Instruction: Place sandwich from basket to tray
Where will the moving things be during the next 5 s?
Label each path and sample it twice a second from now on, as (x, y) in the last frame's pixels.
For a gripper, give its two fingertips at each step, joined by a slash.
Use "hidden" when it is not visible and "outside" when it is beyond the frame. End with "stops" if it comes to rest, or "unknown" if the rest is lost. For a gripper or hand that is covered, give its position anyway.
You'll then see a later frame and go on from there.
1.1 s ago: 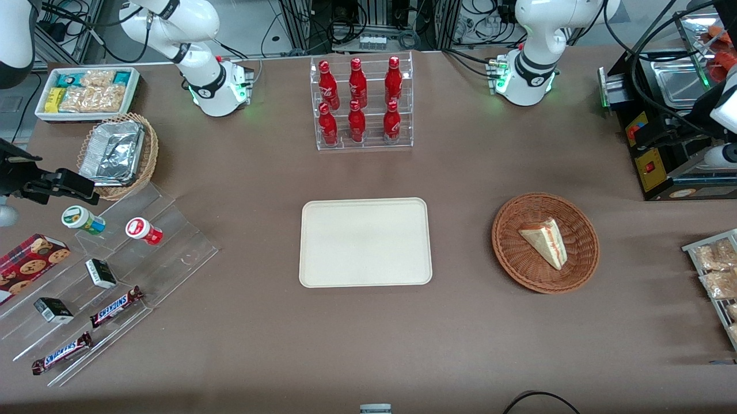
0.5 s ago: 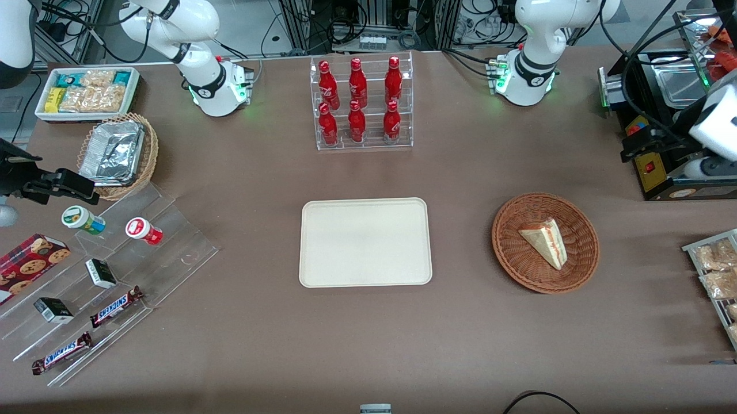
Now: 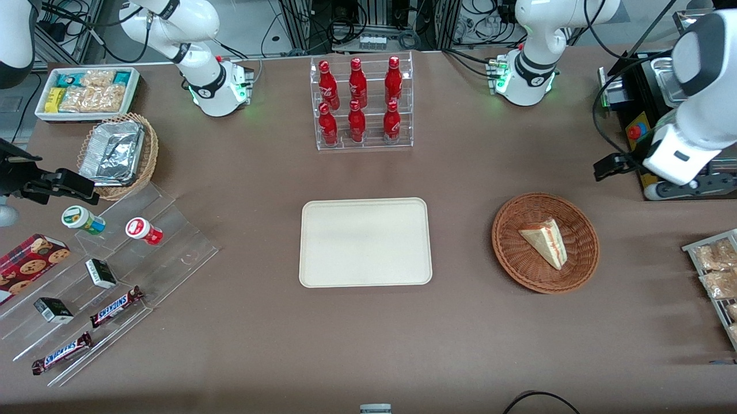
triangular sandwich: (546, 241) (546, 241) (546, 241) (546, 241) (546, 241) (546, 241) (546, 241) (546, 241) (536, 241) (490, 240) (443, 239)
gripper: (598, 177)/(638, 171) (580, 195)/(614, 184) (571, 211)/(599, 193) (556, 216)/(583, 199) (547, 229)/(573, 211) (542, 240)/(567, 223) (537, 246)/(561, 229) (538, 241)/(549, 232) (541, 229)/(547, 225) (508, 214)/(513, 213) (431, 219)/(436, 219)

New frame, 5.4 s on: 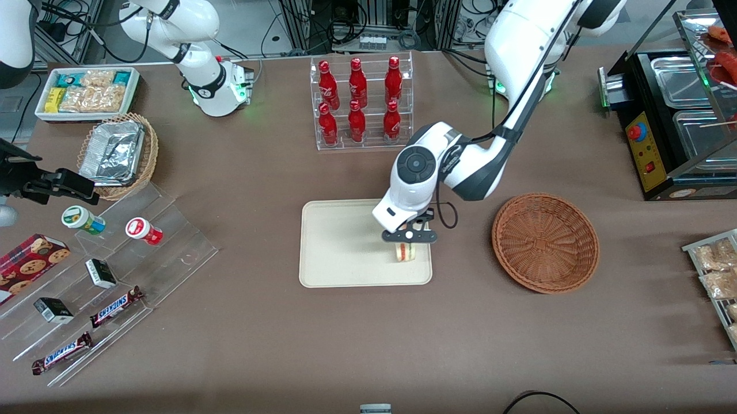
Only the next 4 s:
triangular sandwich: (404, 238) (394, 240) (388, 241) stops
gripper: (402, 225)/(408, 225) (390, 231)/(395, 231) (388, 233)/(393, 234) (376, 234)/(401, 236) (370, 236)/(402, 239) (383, 240)/(418, 242) (449, 247)/(488, 243) (529, 219)/(572, 215) (587, 166)/(635, 160)

